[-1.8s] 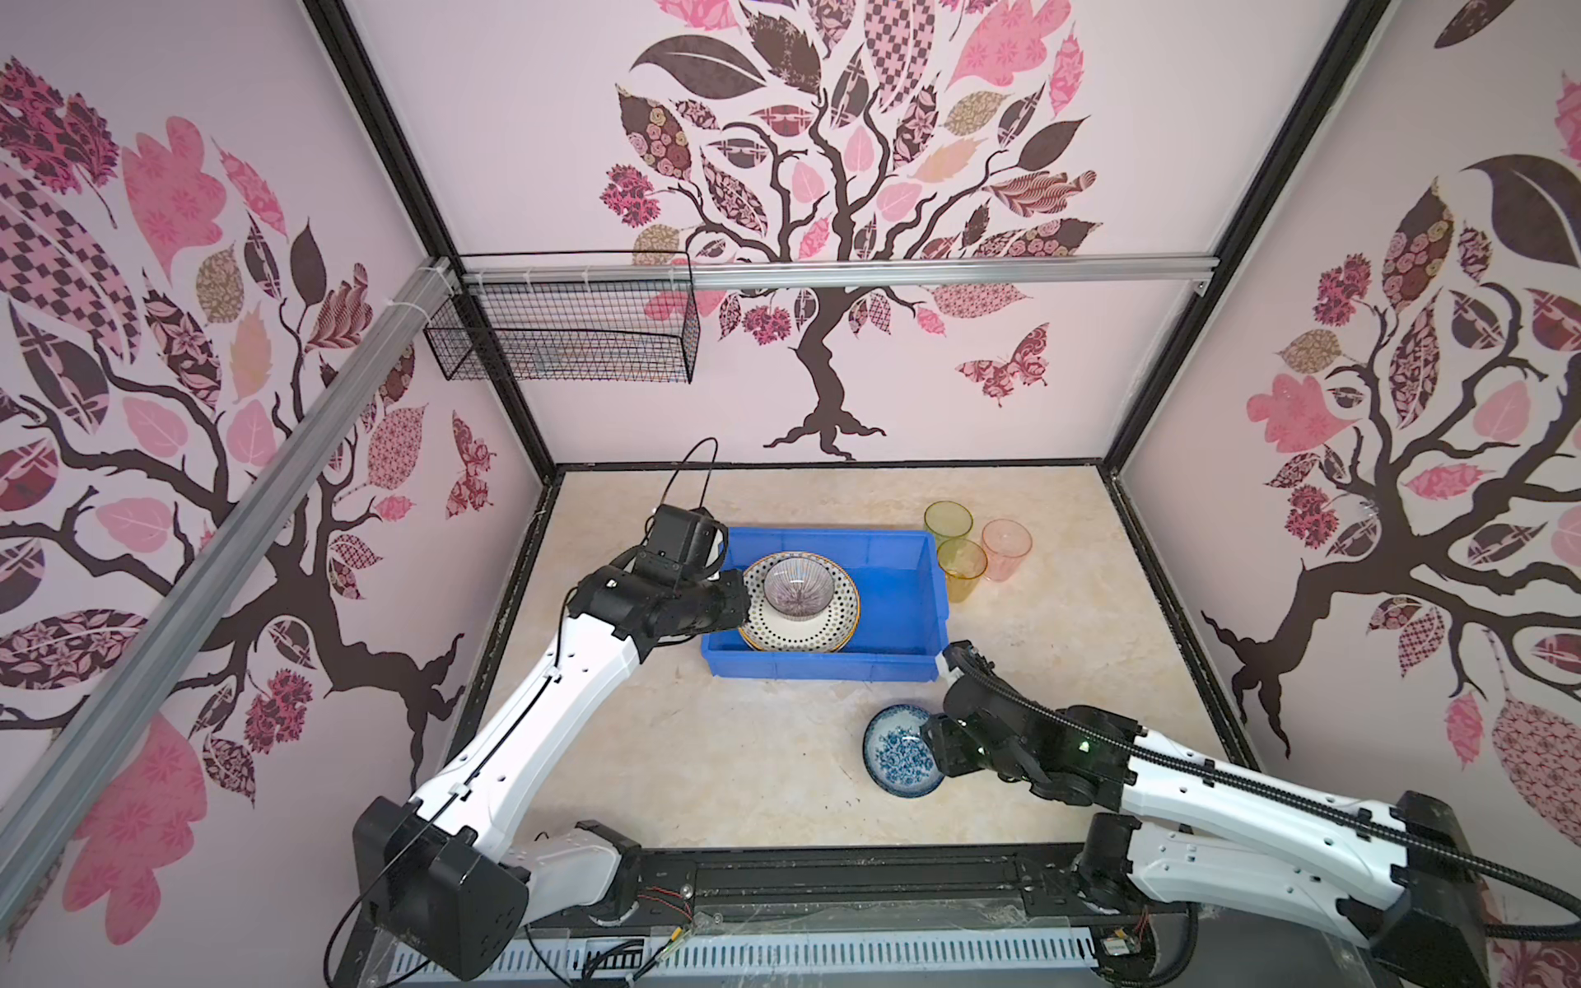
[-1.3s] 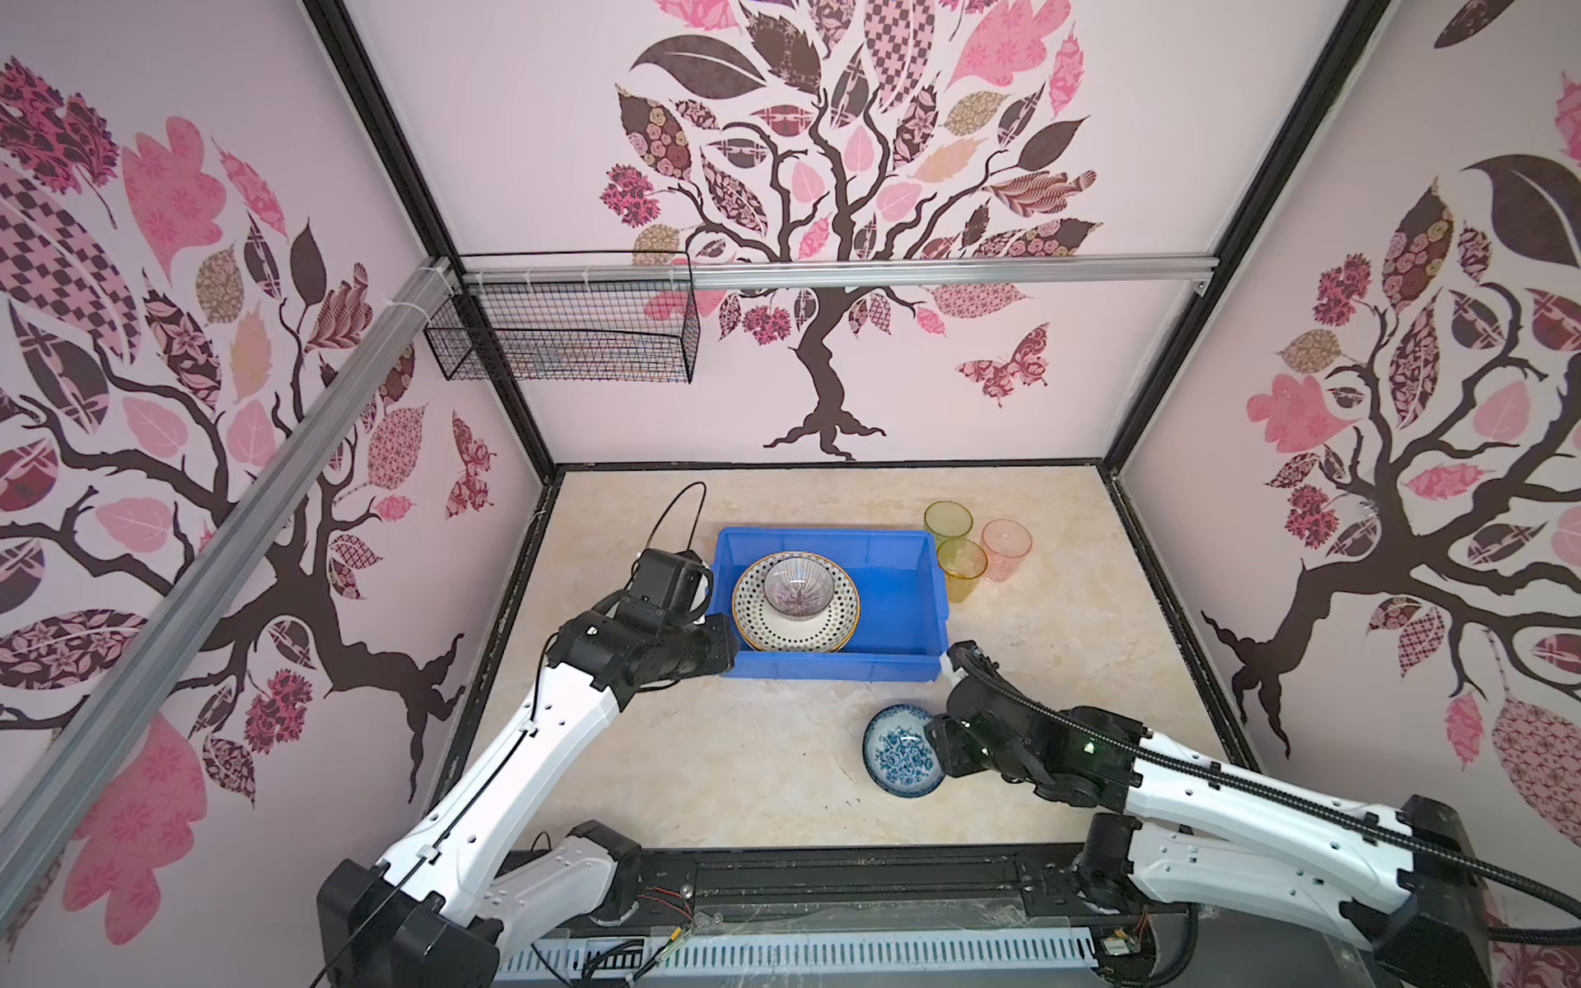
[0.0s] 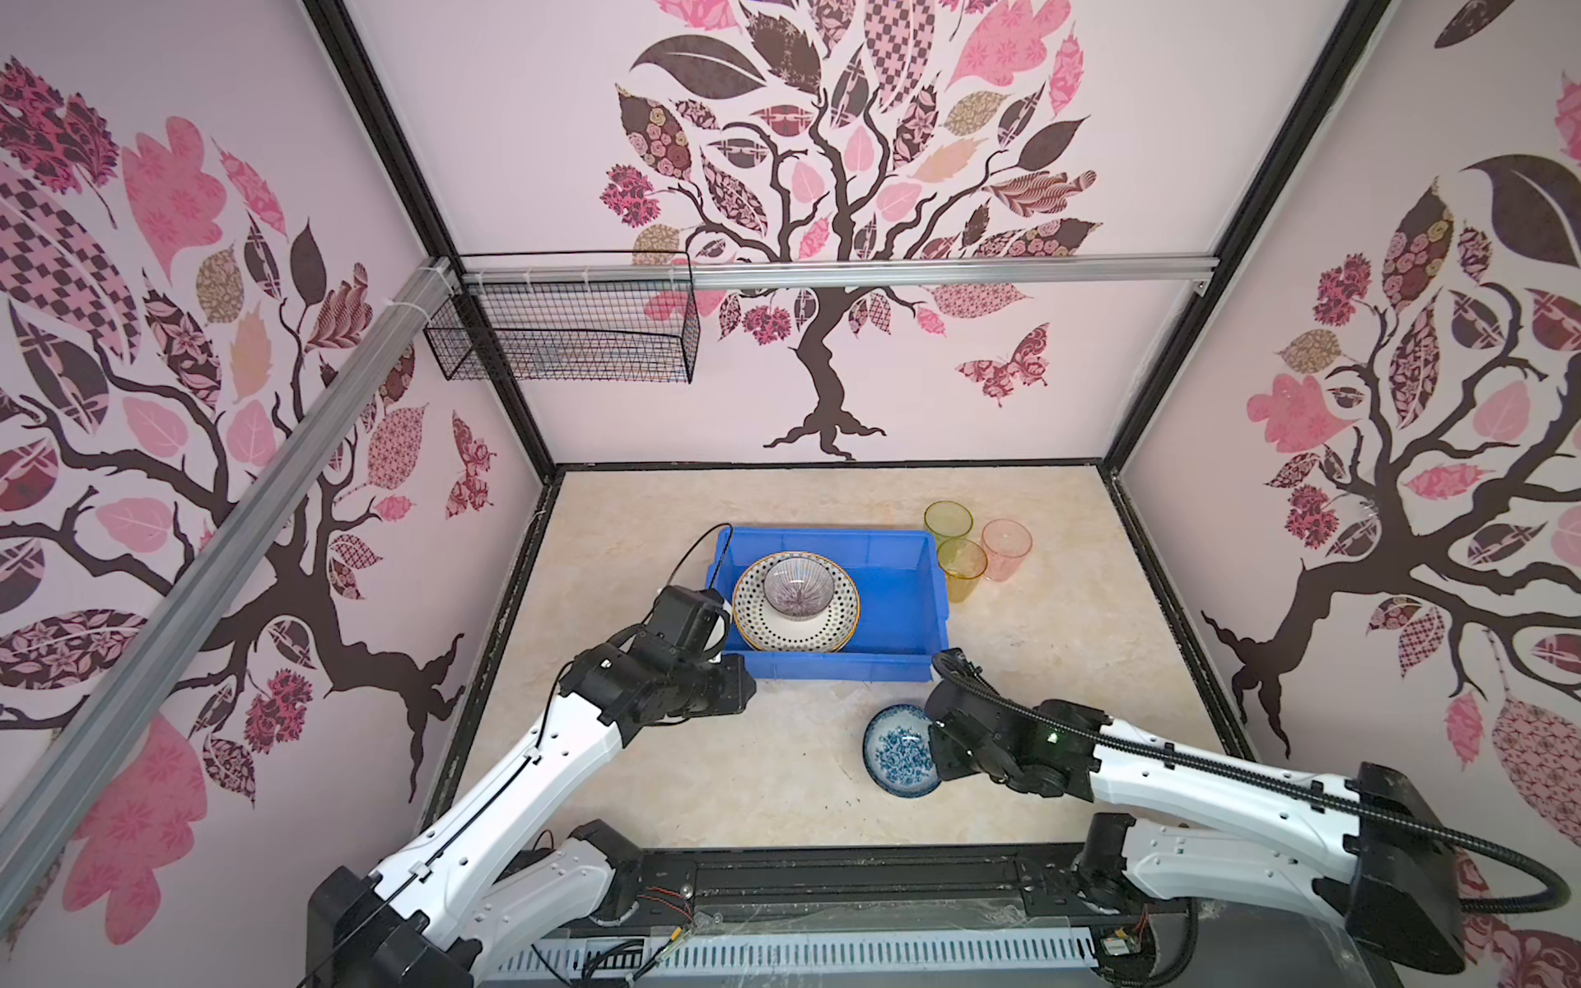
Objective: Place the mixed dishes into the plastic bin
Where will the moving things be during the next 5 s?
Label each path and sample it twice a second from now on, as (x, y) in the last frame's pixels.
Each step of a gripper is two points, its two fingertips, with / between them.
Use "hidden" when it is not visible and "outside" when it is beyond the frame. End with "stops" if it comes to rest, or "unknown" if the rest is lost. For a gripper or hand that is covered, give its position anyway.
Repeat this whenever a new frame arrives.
blue floral bowl: (902, 748) (900, 748) (899, 748) (897, 746) (898, 743) (901, 737) (887, 715) (875, 685) (854, 650) (828, 618) (816, 593)
right gripper: (926, 739)/(941, 756) (926, 740)/(940, 755) (926, 741)/(938, 753) (925, 743)/(936, 751) (931, 741)/(941, 748) (935, 735)/(945, 742) (924, 714)/(933, 721) (912, 686)/(921, 693) (890, 651)/(900, 659) (862, 618)/(872, 625) (851, 589)/(861, 596)

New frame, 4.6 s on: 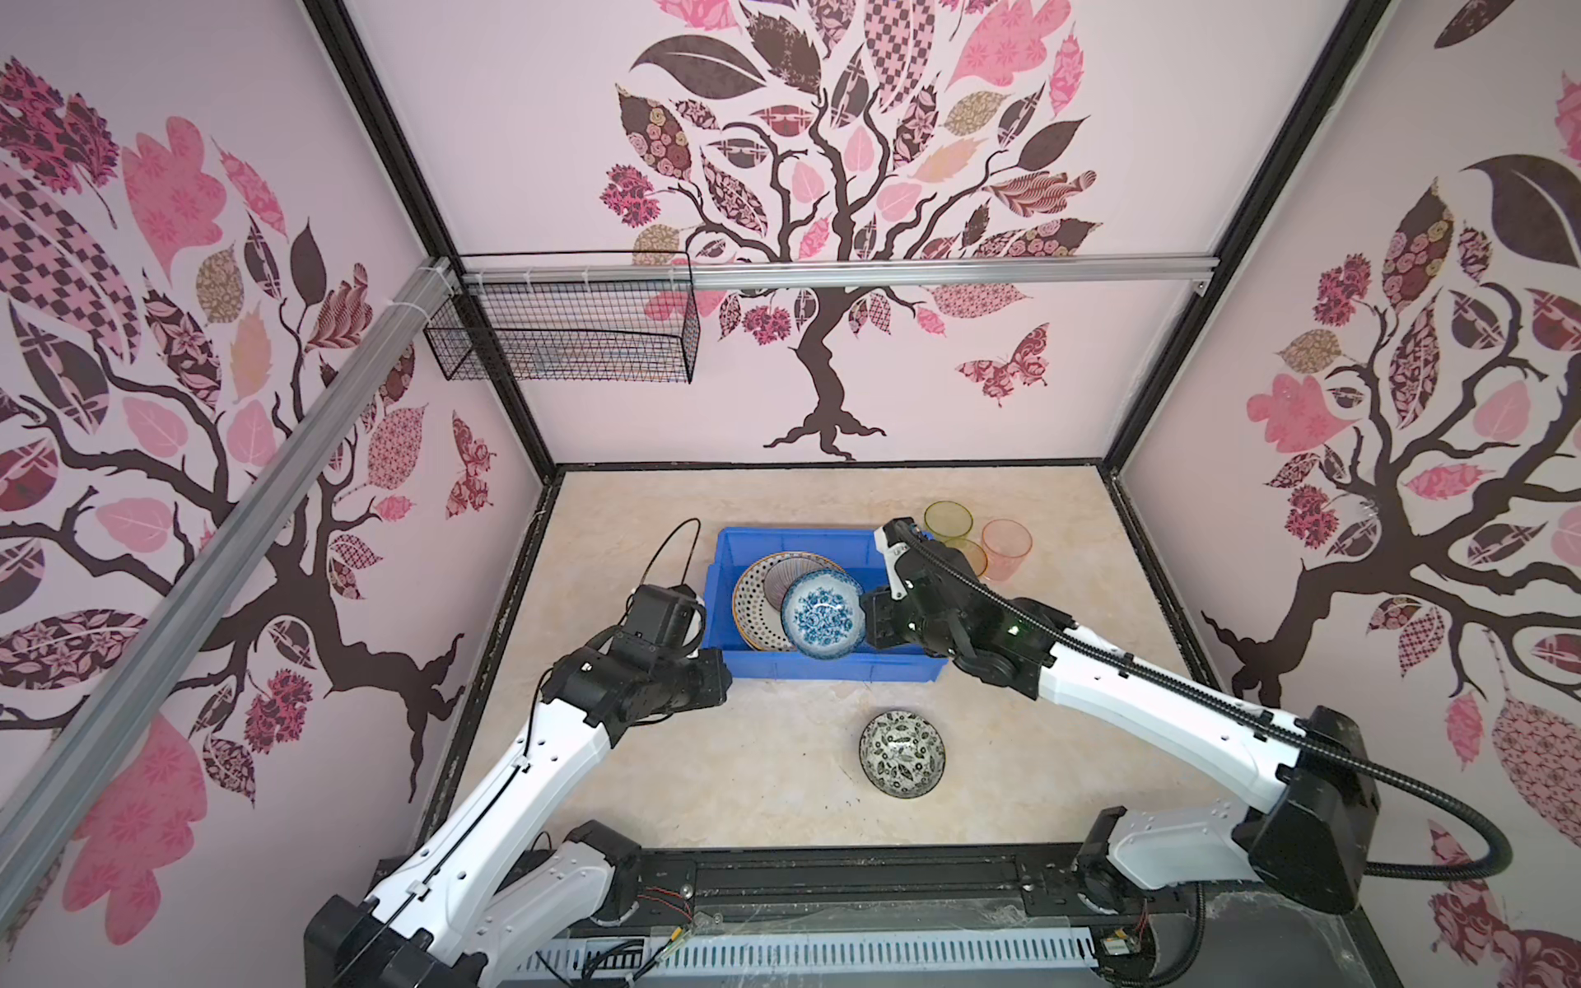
blue floral bowl: (825, 613) (815, 590) (803, 578) stops
right gripper: (860, 613)/(870, 620) (850, 585)/(860, 593) (835, 571)/(845, 578) (835, 572)/(845, 580) (833, 575)/(843, 582) (831, 574)/(841, 581) (828, 572)/(840, 582) (824, 569)/(840, 581) (836, 565)/(853, 580) (866, 584)/(882, 603) (899, 621)/(915, 640)

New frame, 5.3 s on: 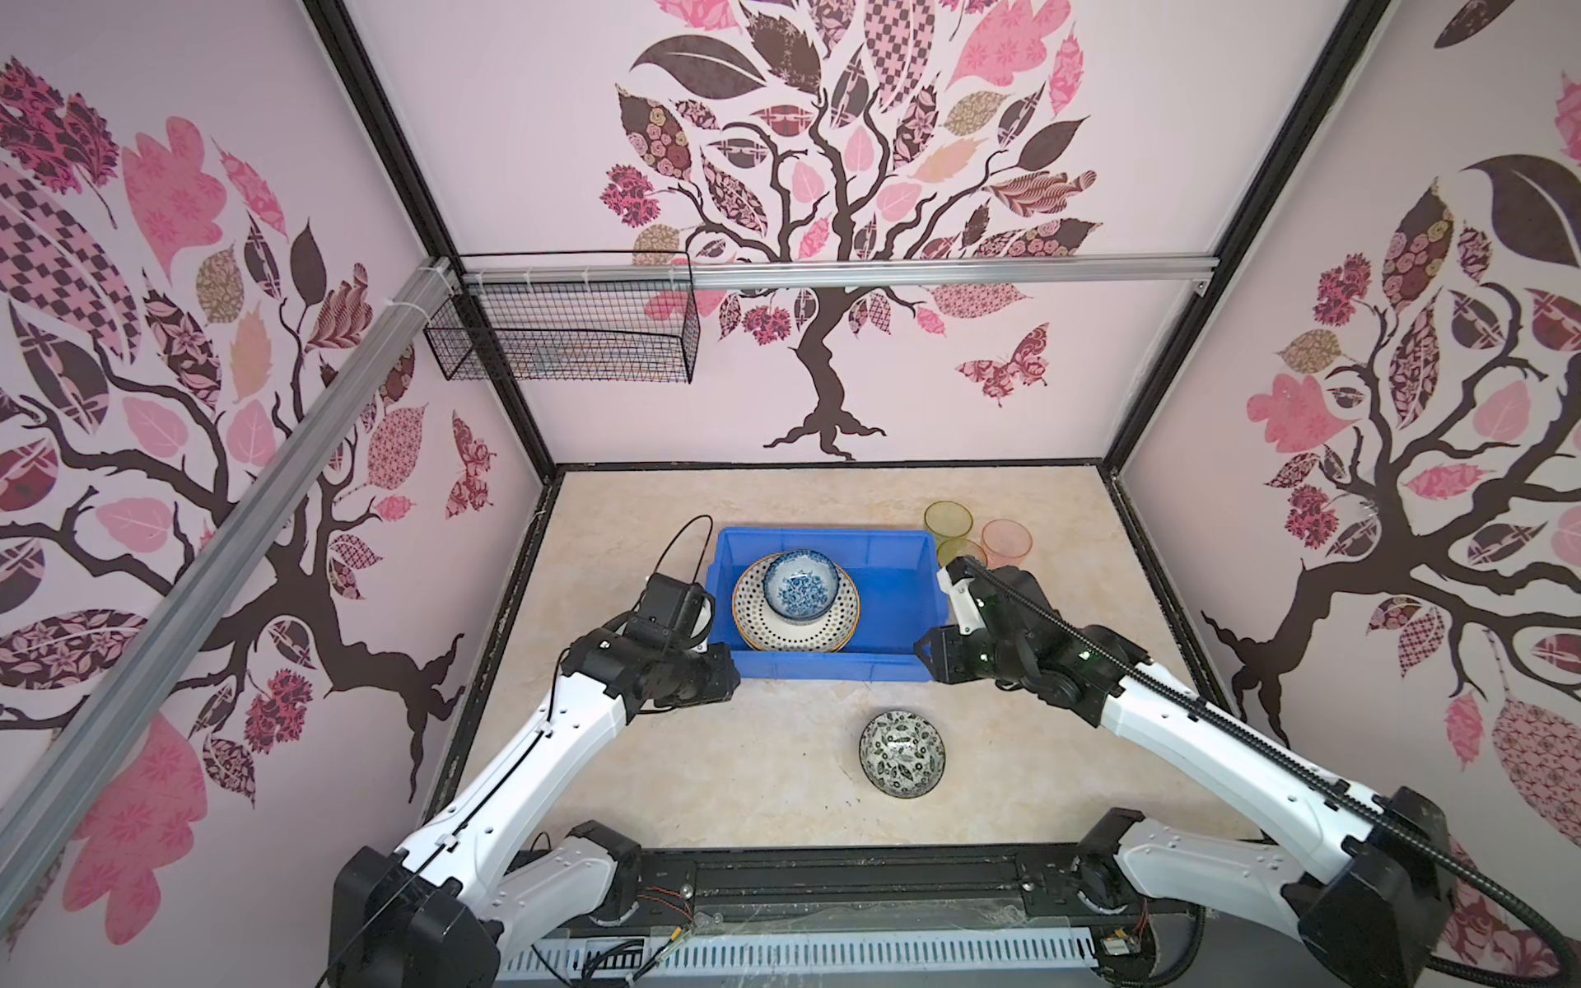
green leaf-patterned bowl: (902, 753) (902, 753) (902, 753) (902, 753) (902, 753) (902, 753) (902, 751) (893, 739) (881, 719) (868, 686) (860, 658)
right gripper: (914, 645)/(931, 664) (926, 690)/(944, 708) (929, 719)/(947, 734) (928, 734)/(948, 748) (927, 743)/(946, 755) (931, 741)/(944, 748) (933, 739)/(944, 746) (927, 727)/(937, 734) (916, 707)/(926, 715) (903, 677)/(912, 684) (894, 653)/(904, 660)

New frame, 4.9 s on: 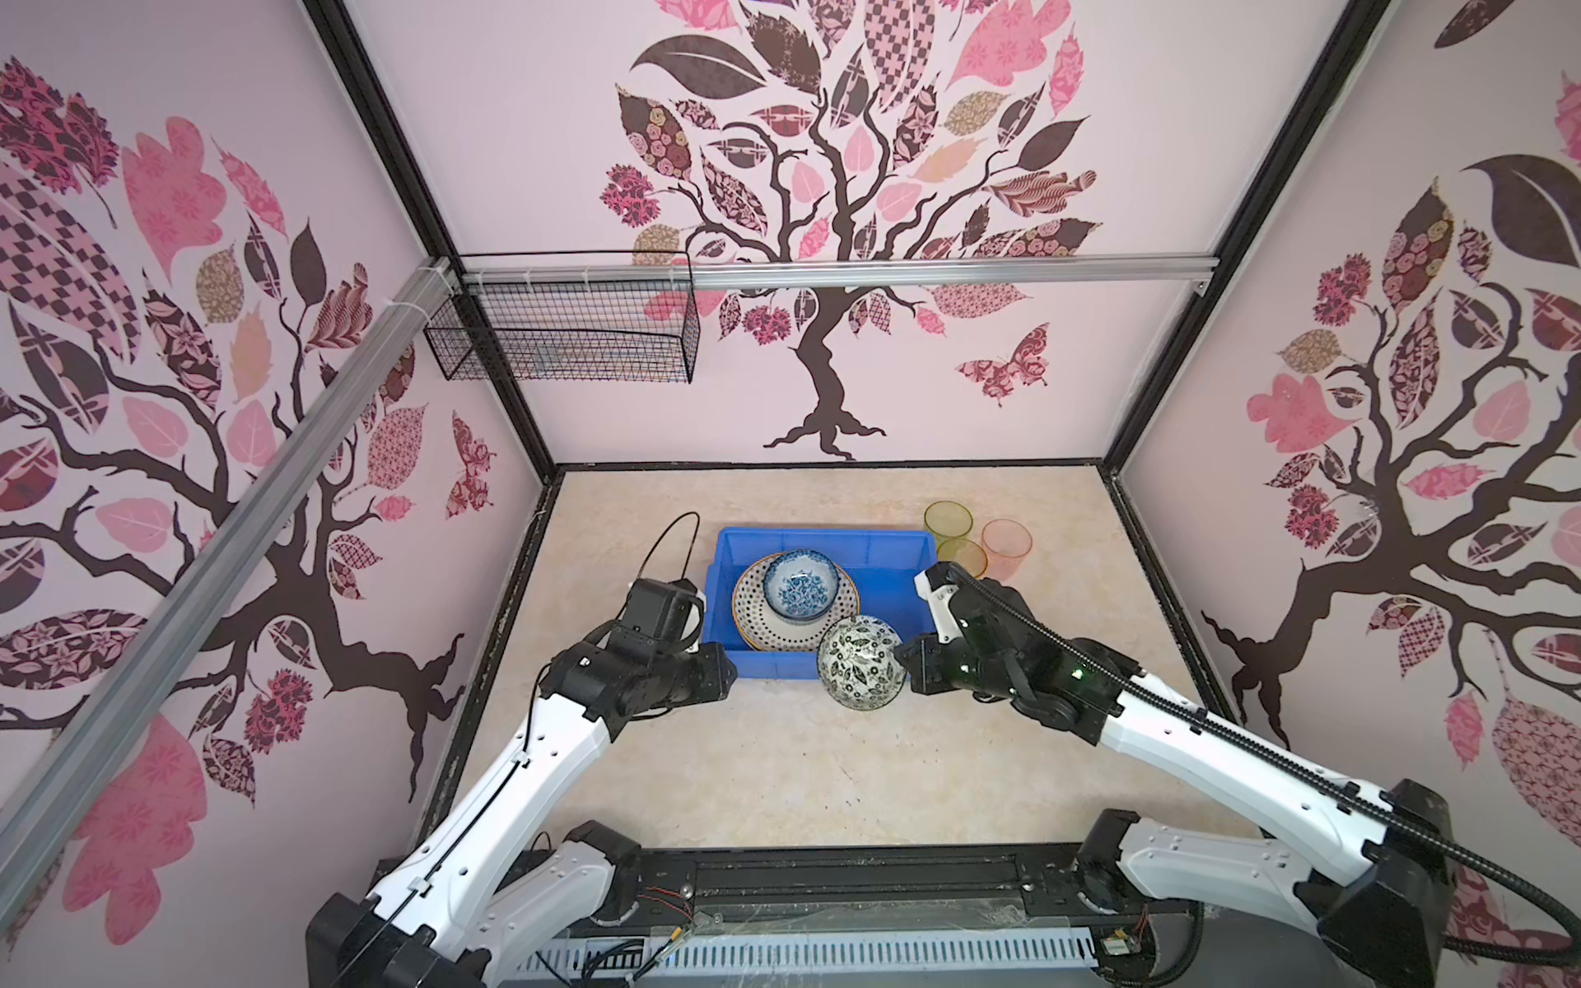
green leaf-patterned bowl: (862, 662) (852, 642) (841, 626) (829, 611) (813, 600) (803, 590) (805, 571) stops
right gripper: (897, 657)/(907, 664) (884, 637)/(894, 645) (873, 619)/(883, 627) (861, 602)/(871, 610) (845, 588)/(855, 595) (835, 578)/(845, 585) (837, 561)/(847, 568) stops

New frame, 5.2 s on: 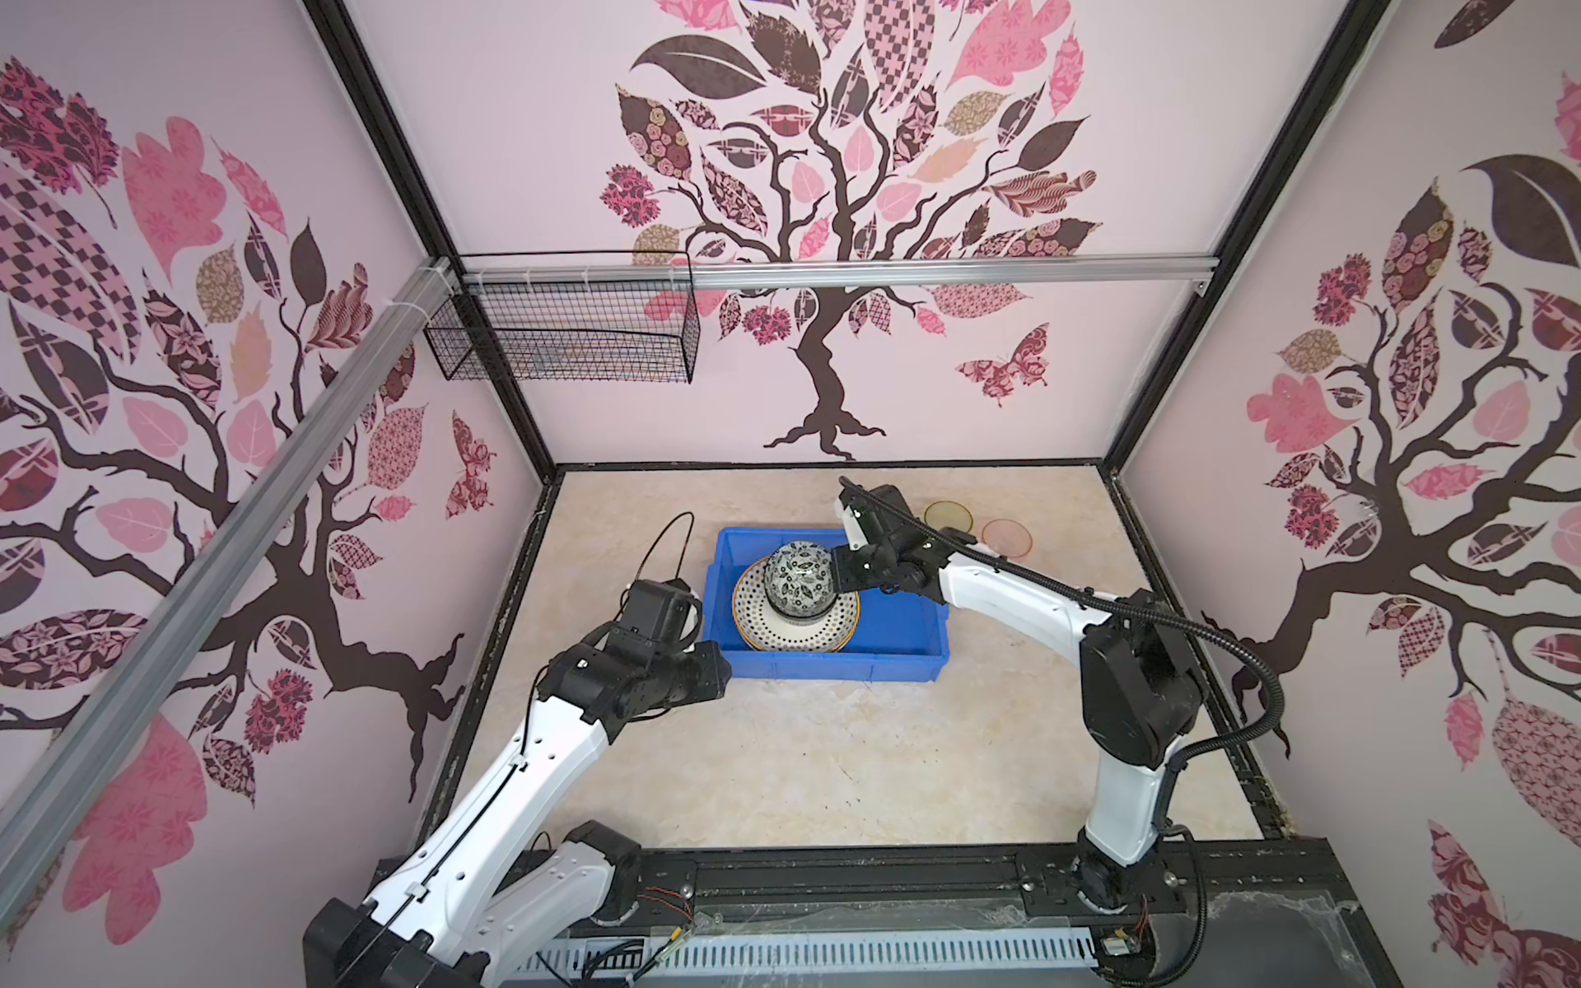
right gripper: (827, 568)/(837, 576) (825, 566)/(837, 576) (818, 563)/(837, 576) (836, 551)/(854, 568) (879, 545)/(895, 564) (939, 547)/(951, 567) (977, 550)/(987, 569) (974, 558)/(985, 574) (971, 568)/(983, 583) stops

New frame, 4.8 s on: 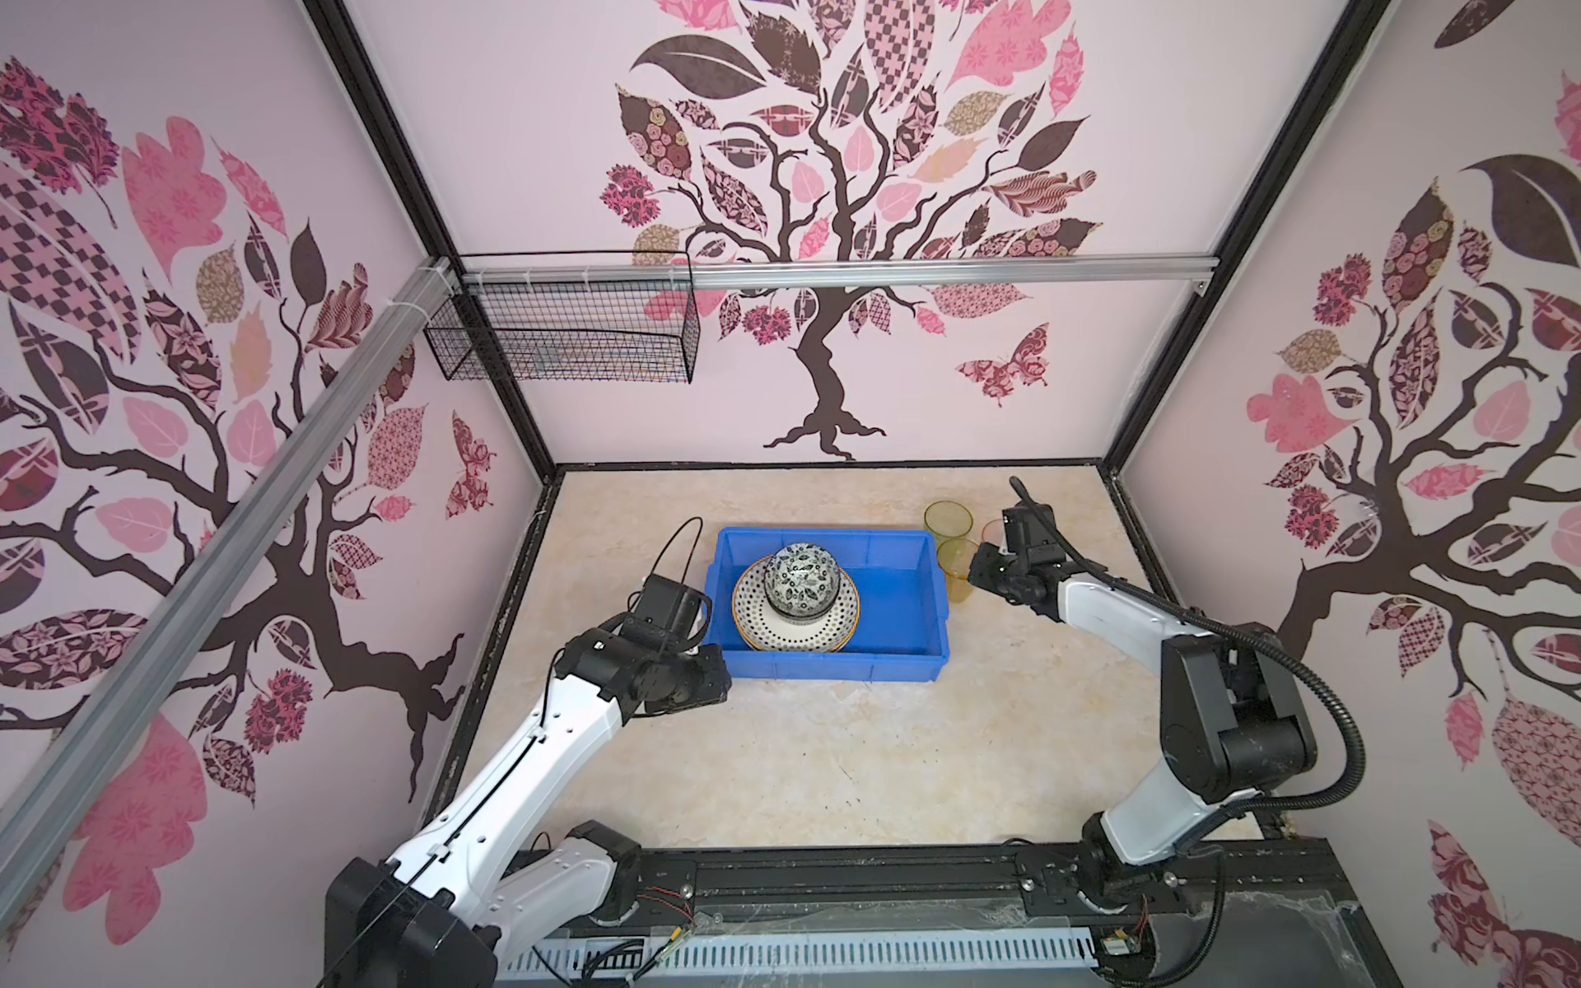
amber translucent cup: (958, 571) (961, 568) (963, 570) (966, 564) (973, 553) (976, 551) (958, 543) (928, 547) (902, 551) stops
right gripper: (968, 571)/(978, 580) (973, 571)/(981, 578) (975, 573)/(983, 580) (980, 566)/(988, 574) (991, 558)/(998, 566) (996, 558)/(1003, 566) (983, 551)/(991, 558) (953, 549)/(961, 556) (925, 547)/(932, 554) (910, 548)/(917, 555) (906, 552)/(915, 559)

